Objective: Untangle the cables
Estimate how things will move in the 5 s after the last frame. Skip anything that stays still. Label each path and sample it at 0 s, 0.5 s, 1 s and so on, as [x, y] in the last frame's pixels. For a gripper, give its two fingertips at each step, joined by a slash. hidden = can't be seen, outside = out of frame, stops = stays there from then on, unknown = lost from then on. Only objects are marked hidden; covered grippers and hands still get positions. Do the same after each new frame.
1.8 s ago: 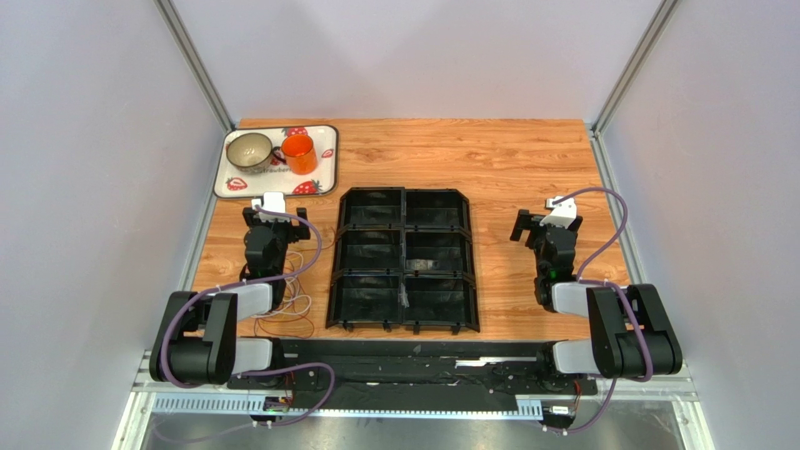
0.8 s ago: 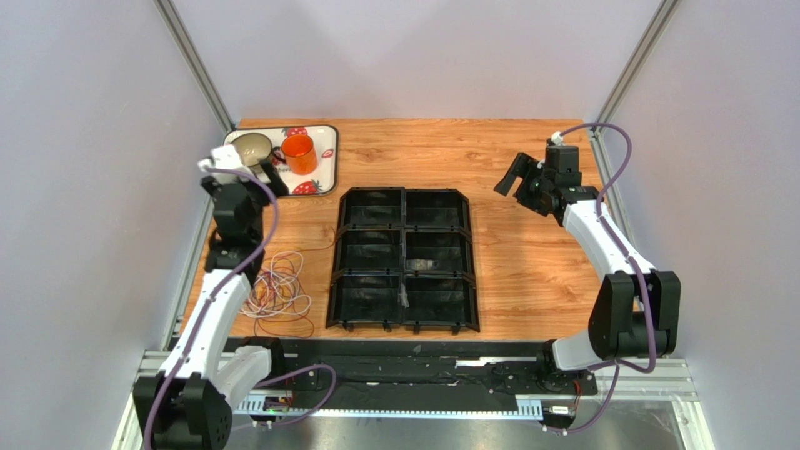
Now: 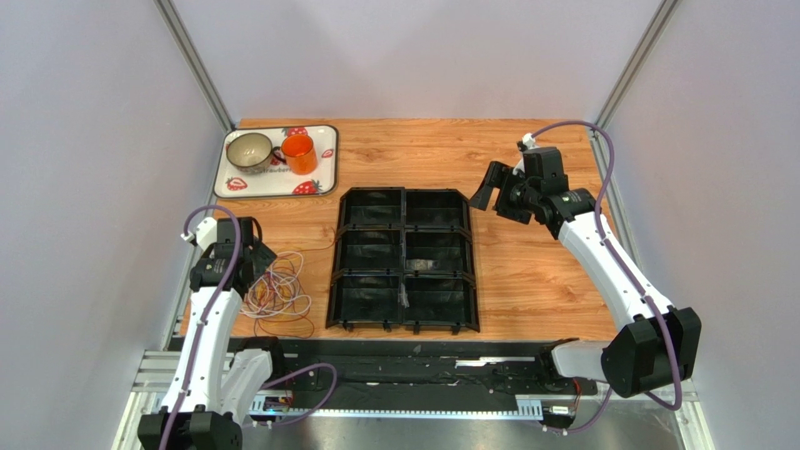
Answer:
white cable: [282, 281] [282, 281] [282, 281] [287, 266] [292, 246] [278, 172] [300, 219] [339, 252] [354, 259] [360, 262] [369, 268]
red cable: [270, 289] [270, 289] [270, 289] [274, 280] [279, 269] [274, 245] [282, 263] [304, 270] [316, 270] [320, 271] [328, 268]
robot's left gripper: [240, 284]/[262, 260] [253, 254]/[282, 240] [262, 255]/[284, 246] [274, 265]/[278, 264] [279, 196]/[279, 196] [243, 115]/[243, 115] [289, 211]/[289, 211] [342, 222]/[342, 222] [361, 231]/[361, 231] [362, 231]/[365, 231] [329, 226]/[355, 229]
robot's right gripper: [471, 202]/[498, 211] [461, 210]/[489, 217] [459, 214]/[487, 220] [458, 218]/[486, 223] [457, 220]/[485, 225] [452, 215]/[480, 219] [401, 242]/[426, 237] [380, 231]/[401, 226] [378, 223]/[397, 217] [383, 222]/[383, 222] [396, 232]/[396, 232]

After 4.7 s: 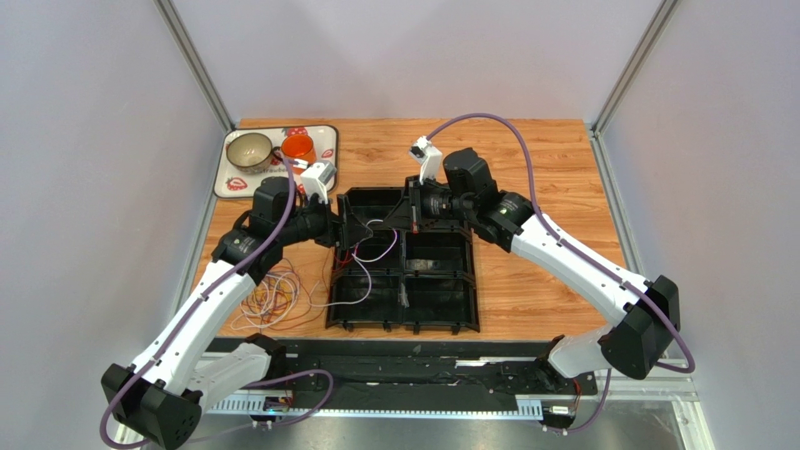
white cable: [362, 262] [372, 271] [372, 271] [370, 261] [418, 217] [486, 168] [456, 168] [407, 163] [376, 166] [373, 182] [367, 200]
red cable: [321, 271] [332, 266] [334, 267] [321, 270] [293, 277] [279, 283] stops
robot's left gripper: [350, 227]/[371, 232] [332, 227]/[356, 229] [353, 230]/[374, 234] [361, 240]/[361, 240] [290, 223]/[290, 223] [266, 246]/[266, 246] [265, 251]/[265, 251] [265, 256]/[265, 256] [272, 255]/[272, 255] stops
robot's right gripper: [384, 223]/[384, 223] [399, 238]/[399, 238] [399, 239]/[399, 239] [401, 240]/[401, 240] [448, 176]/[448, 176] [550, 122]/[550, 122] [492, 126]/[492, 126] [422, 125]/[422, 125] [395, 126]/[395, 126] [378, 145]/[378, 145] [371, 164]/[371, 164]

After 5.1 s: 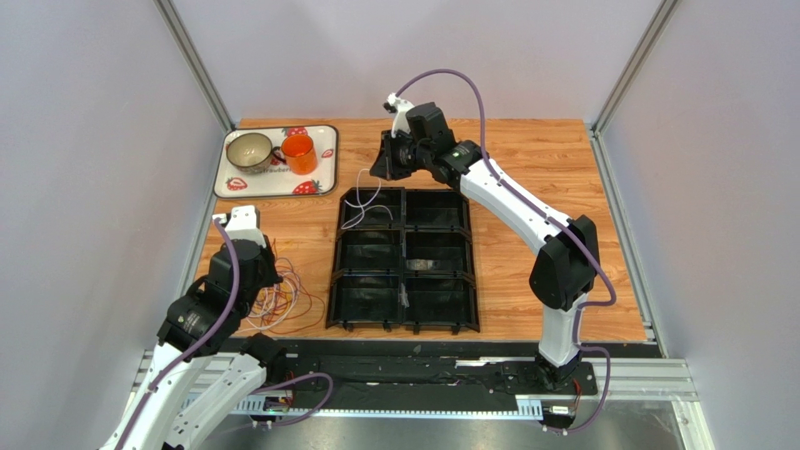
white cable: [366, 202] [372, 203] [378, 205] [374, 209] [375, 211] stops
red cable: [276, 285] [276, 285] [276, 285] [276, 285] [276, 285] [276, 285] [279, 252] [265, 209] [273, 212] [273, 219] [276, 222]
robot's left gripper: [272, 255]/[272, 255] [273, 255]/[273, 255] [274, 255]/[274, 255] [275, 255]/[275, 255] [275, 255]/[275, 255] [275, 255]/[275, 255] [270, 207]/[270, 207] [242, 118]/[242, 118] [256, 142]/[256, 142] [246, 146]/[246, 146] [240, 148]/[240, 148]
robot's right gripper: [373, 172]/[373, 172] [389, 175]/[389, 175] [406, 171]/[406, 171] [388, 198]/[388, 198] [388, 205]/[388, 205] [381, 194]/[398, 187] [400, 195]/[419, 188] [406, 205]/[426, 194] [335, 270]/[351, 256] [299, 280]/[311, 270] [299, 269]/[299, 269]

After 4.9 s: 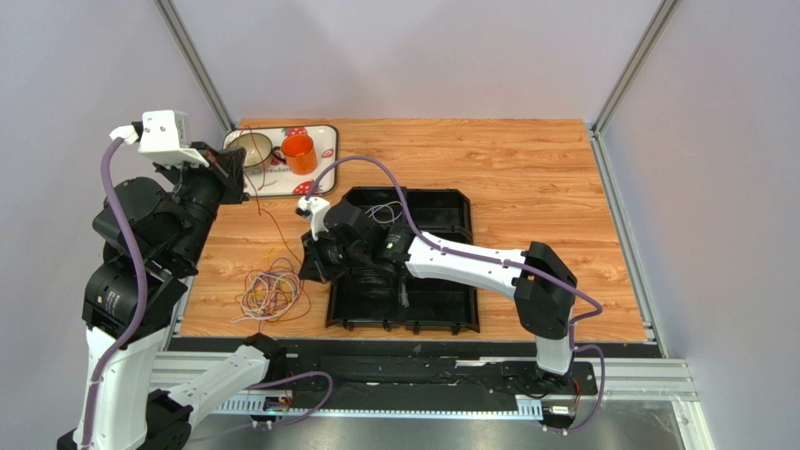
red cable: [272, 220] [306, 237] [339, 201] [377, 178] [443, 122] [520, 95] [479, 112] [464, 116] [461, 125] [457, 129] [451, 136]
robot's left gripper: [242, 146]/[242, 146] [266, 224]/[297, 222] [289, 253]/[317, 251] [283, 258]/[313, 256] [246, 254]/[285, 246] [229, 262]/[263, 246] [250, 266]/[279, 255] stops
robot's right gripper: [301, 274]/[301, 274] [303, 169]/[303, 169] [351, 111]/[351, 111] [445, 36]/[445, 36] [494, 4]/[494, 4] [554, 5]/[554, 5] [521, 29]/[521, 29] [485, 37]/[485, 37] [474, 57]/[474, 57] [471, 67]/[471, 67] [473, 40]/[473, 40]

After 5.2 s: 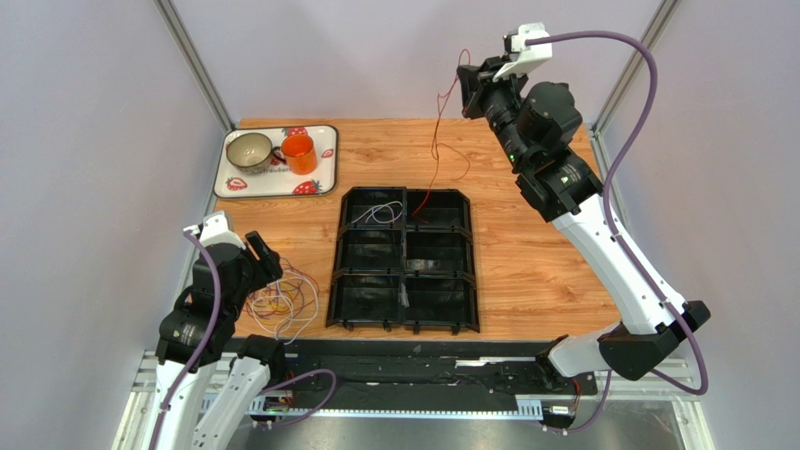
red cable: [444, 144] [440, 164] [442, 180] [441, 187] [438, 197] [434, 203] [438, 205] [441, 207] [444, 205] [450, 200] [450, 200]
robot's right gripper: [462, 68]/[462, 68] [461, 87]/[461, 87] [453, 116]/[453, 116] [453, 128]/[453, 128] [434, 153]/[434, 153] [416, 172]/[416, 172] [431, 183]/[431, 183] [451, 185]/[451, 185] [431, 204]/[431, 204] [414, 213]/[414, 213] [409, 210]/[412, 210]

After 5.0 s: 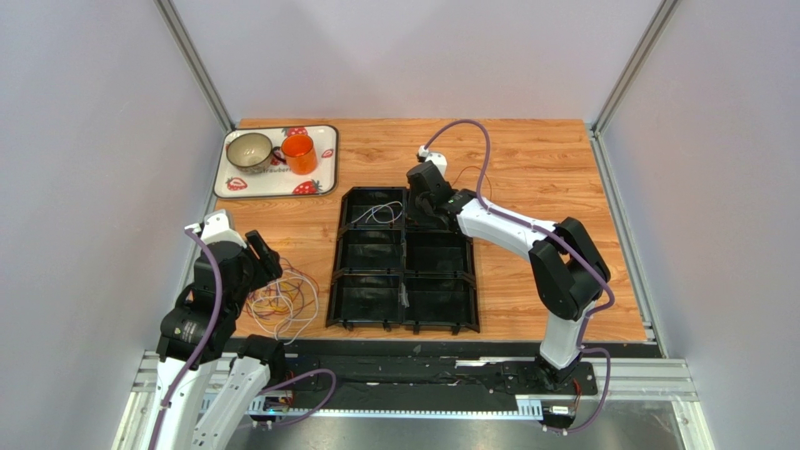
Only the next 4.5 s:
robot's right gripper: [409, 210]/[412, 210] [410, 204]/[428, 203] [444, 162]/[464, 165] [471, 177]/[484, 179] [475, 185]/[487, 186] [477, 191]/[487, 193] [480, 195]/[485, 195] [485, 196]/[485, 196] [490, 180]/[490, 180] [467, 175]/[472, 176]

